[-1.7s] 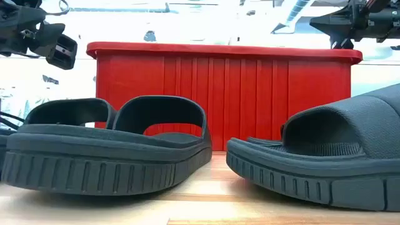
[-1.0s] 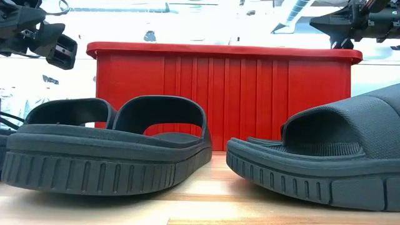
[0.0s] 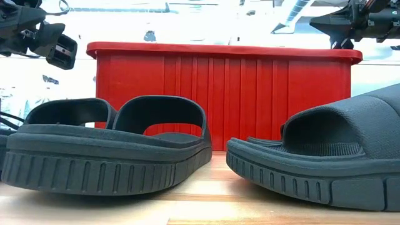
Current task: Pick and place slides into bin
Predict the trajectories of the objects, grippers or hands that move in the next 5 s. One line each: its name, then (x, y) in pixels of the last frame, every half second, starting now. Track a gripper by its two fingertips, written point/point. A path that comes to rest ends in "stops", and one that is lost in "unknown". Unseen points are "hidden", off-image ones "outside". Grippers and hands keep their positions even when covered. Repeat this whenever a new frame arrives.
robot's left gripper: (60, 26)/(44, 16) (61, 26)/(44, 16) (60, 26)/(44, 16) (64, 27)/(48, 16) (80, 28)/(75, 13) outside outside outside outside outside outside

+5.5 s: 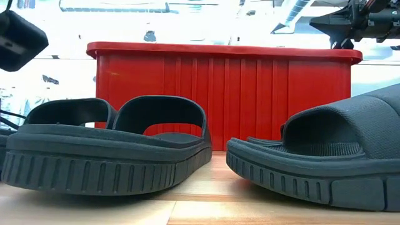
dark grey slide sandal: (51, 140) (51, 140) (51, 139) (51, 139) (43, 132) (36, 125) (27, 103) (62, 40) hidden hidden (162, 2)

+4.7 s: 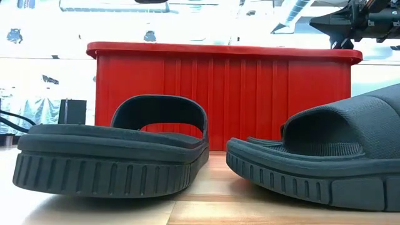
dark grey slide sandal: (150, 1) (170, 3) (175, 58) hidden hidden hidden hidden hidden hidden hidden hidden
robot's left gripper: outside outside (177, 30)/(177, 30) (169, 66)/(169, 66) (161, 91)/(161, 91) (159, 98)/(158, 98) (159, 98)/(158, 98) (160, 84)/(159, 83) (164, 11)/(164, 8) outside outside

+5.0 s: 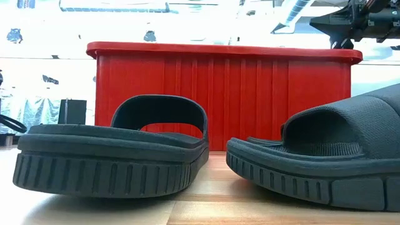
robot's left gripper: outside outside outside outside outside outside outside (105, 16)/outside (94, 90)/(24, 67) (72, 144)/outside (88, 195)/outside
robot's right gripper: (310, 22)/(310, 22) (310, 23)/(310, 23) (310, 22)/(310, 22) (310, 23)/(310, 23) (310, 23)/(310, 23) (309, 25)/(309, 25) (309, 30)/(309, 30) stops

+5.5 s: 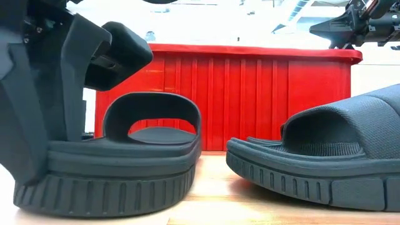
dark grey slide sandal: (114, 160) (134, 110) (154, 61) (169, 30) (180, 12) (191, 2) (205, 14) (212, 44) (198, 67) hidden hidden
robot's left gripper: (67, 209)/(58, 213) (61, 161)/(60, 161) outside outside outside outside outside (210, 7)/(210, 7) (198, 59)/(198, 59) (193, 80)/(193, 80) (187, 101)/(187, 101)

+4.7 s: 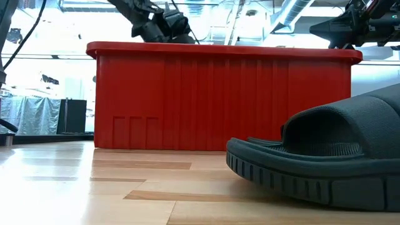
robot's left gripper: (192, 90)/(192, 90) (184, 106)/(184, 106) (184, 106)/(182, 106) (184, 106)/(180, 106) (195, 60)/(193, 58) outside outside outside (108, 13)/(106, 4) (108, 38)/(108, 31) (104, 30)/(97, 21)

